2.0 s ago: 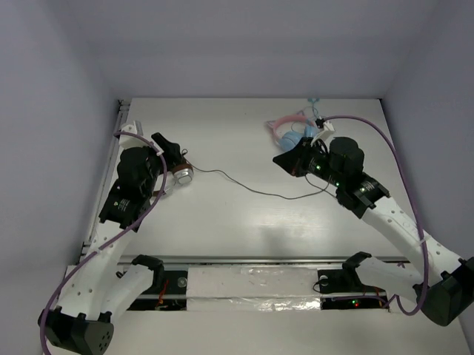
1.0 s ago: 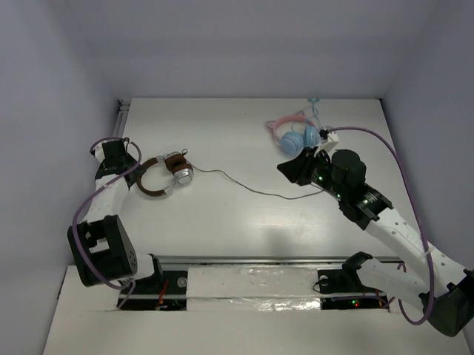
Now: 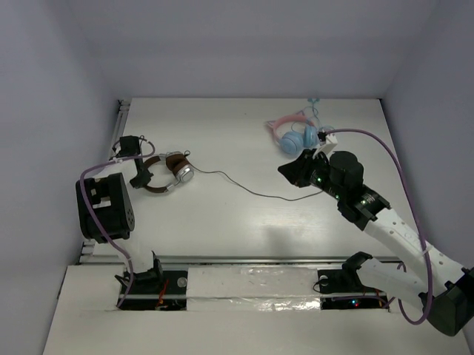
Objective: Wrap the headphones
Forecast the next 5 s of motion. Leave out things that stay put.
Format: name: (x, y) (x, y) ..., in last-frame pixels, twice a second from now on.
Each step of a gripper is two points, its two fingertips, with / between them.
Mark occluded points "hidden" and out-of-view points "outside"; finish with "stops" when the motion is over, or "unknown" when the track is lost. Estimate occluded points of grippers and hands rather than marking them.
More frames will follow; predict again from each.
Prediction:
brown and silver wired headphones: (170, 172) (197, 158) (211, 126) (215, 112) (215, 97) (212, 82) (212, 83) (213, 100) (214, 115) (215, 130) (232, 164)
robot's left gripper: (144, 186)/(146, 184) (174, 158)/(177, 158) (179, 126)/(182, 126) (184, 110)/(187, 110) (181, 89)/(184, 88) (177, 76)/(180, 75) (176, 76)/(179, 76) (176, 79)/(179, 78) (186, 124)/(188, 122) (187, 139)/(189, 138) (202, 166)/(205, 165)
robot's right gripper: (278, 168)/(278, 168) (269, 173)/(274, 172) (261, 177)/(274, 174) (258, 182)/(270, 179) (260, 182)/(271, 180) (269, 177)/(270, 176) (264, 185)/(274, 183) (267, 188)/(267, 188) (235, 192)/(235, 192) (216, 213)/(216, 213) (220, 193)/(220, 193)

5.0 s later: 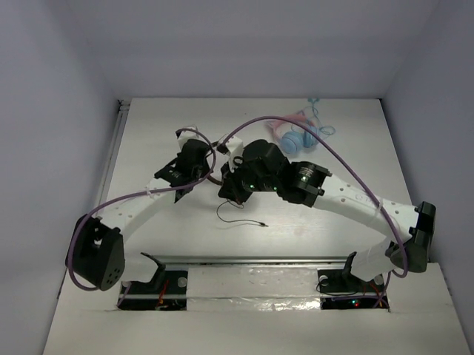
brown and silver wired headphones: (233, 163) (228, 175) (230, 184) (226, 176) (242, 170) (265, 194) (262, 199) (267, 208) (267, 222) (256, 212) (234, 186)
robot's left gripper: (203, 165)/(205, 164) (198, 170)/(201, 170) (199, 172)/(202, 173) (199, 168)/(202, 168) (221, 158)/(224, 158) (237, 183)/(240, 183) (234, 191)/(237, 192) (238, 205)/(240, 205) (238, 212)/(241, 212) (225, 197)/(228, 198) (200, 172)/(203, 172)
robot's right gripper: (218, 194)/(218, 194) (234, 198)/(234, 198) (256, 212)/(256, 212) (260, 212)/(260, 212) (234, 225)/(234, 225) (233, 204)/(233, 204) (266, 154)/(266, 154) (279, 118)/(279, 118) (305, 92)/(305, 92) (326, 100)/(326, 100) (335, 134)/(335, 134)

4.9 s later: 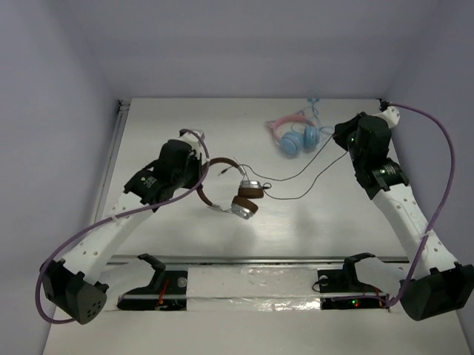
brown and silver wired headphones: (233, 189) (240, 168) (243, 139) (245, 115) (244, 108) (242, 103) (238, 97) (226, 87) (214, 114) (202, 118) (210, 128)
robot's left gripper: (202, 177)/(205, 177) (213, 150)/(216, 151) (214, 124)/(216, 124) (218, 104)/(220, 104) (217, 102)/(219, 101) (217, 100)/(219, 99) (215, 94)/(216, 93) (202, 85)/(204, 84) (195, 135)/(196, 133) (181, 130)/(182, 127) (192, 142)/(194, 140)
robot's right gripper: (339, 124)/(339, 124) (307, 171)/(315, 175) (301, 160)/(301, 160) (276, 187)/(281, 180) (268, 185)/(274, 181) (263, 188)/(266, 185) (257, 190)/(259, 189) (264, 192)/(264, 192) (246, 183)/(246, 183) (243, 206)/(243, 206) (256, 188)/(256, 188)

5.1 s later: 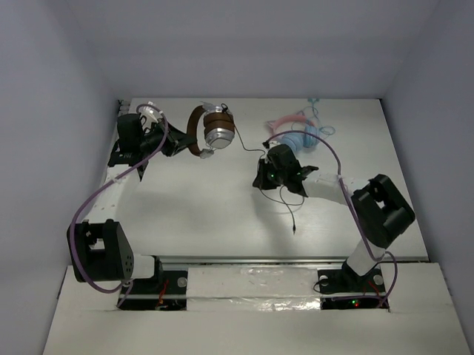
brown and silver wired headphones: (213, 131) (208, 139) (219, 165) (224, 158) (220, 138) (218, 123) (227, 145) (233, 162) (224, 158) (212, 150) (197, 135)
robot's left gripper: (195, 140)/(196, 139) (191, 149)/(192, 147) (195, 173)/(197, 172) (212, 161)/(213, 160) (215, 145)/(215, 143) (195, 135)/(196, 133) (196, 150)/(199, 148) (202, 169)/(205, 169) (194, 163)/(197, 162) (181, 157)/(184, 156) (161, 141)/(164, 139)
robot's right gripper: (253, 185)/(253, 185) (268, 162)/(268, 162) (281, 143)/(281, 143) (263, 163)/(263, 163) (234, 185)/(234, 185) (226, 204)/(226, 204) (228, 221)/(228, 221) (249, 216)/(249, 216) (254, 227)/(254, 227) (263, 227)/(263, 227) (266, 230)/(266, 230)

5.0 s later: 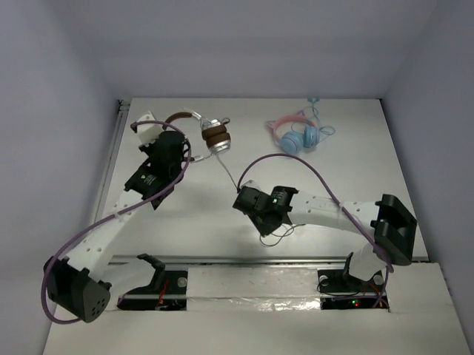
brown and silver wired headphones: (199, 137) (180, 111) (199, 117) (216, 138) (217, 137) (235, 170) (236, 192) (238, 196) (241, 193) (240, 180) (239, 161)
robot's left gripper: (163, 143)/(166, 141) (139, 120)/(142, 118) (165, 122)/(168, 120) (183, 145)/(186, 143) (186, 141)/(188, 139) (203, 171)/(206, 170) (203, 185)/(206, 185) (210, 192)/(213, 192) (214, 181)/(217, 181) (210, 166)/(213, 166) (214, 143)/(217, 143)
robot's right gripper: (266, 230)/(266, 230) (265, 223)/(265, 223) (253, 221)/(253, 221) (248, 216)/(248, 216) (234, 221)/(234, 221) (240, 210)/(240, 210) (263, 185)/(263, 185) (271, 167)/(271, 167) (270, 166)/(270, 166) (264, 163)/(264, 163) (248, 170)/(249, 170)

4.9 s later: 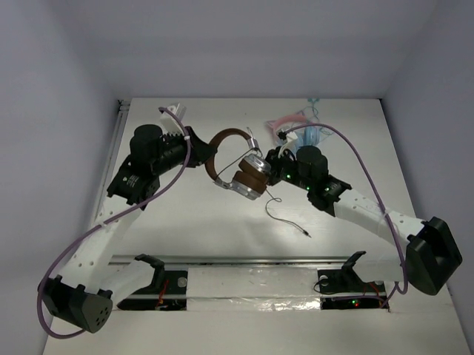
brown and silver wired headphones: (239, 164) (236, 138) (235, 121) (230, 108) (228, 117) (237, 164) (243, 194) (248, 208) (248, 203) (249, 191) (251, 172)
robot's left gripper: (214, 148)/(217, 148) (209, 123)/(212, 123) (207, 108)/(210, 107) (202, 99)/(204, 98) (190, 118)/(192, 116) (206, 164)/(209, 163) (211, 189)/(214, 189) (219, 199)/(222, 199) (220, 191)/(223, 191) (222, 178)/(225, 178) (226, 156)/(229, 156)
robot's right gripper: (249, 169)/(249, 169) (248, 183)/(249, 183) (251, 191)/(253, 191) (254, 198)/(254, 198) (223, 217)/(223, 217) (223, 216)/(223, 216) (243, 196)/(243, 196) (260, 178)/(260, 178) (272, 179)/(272, 179) (266, 178)/(266, 178) (259, 180)/(261, 180)

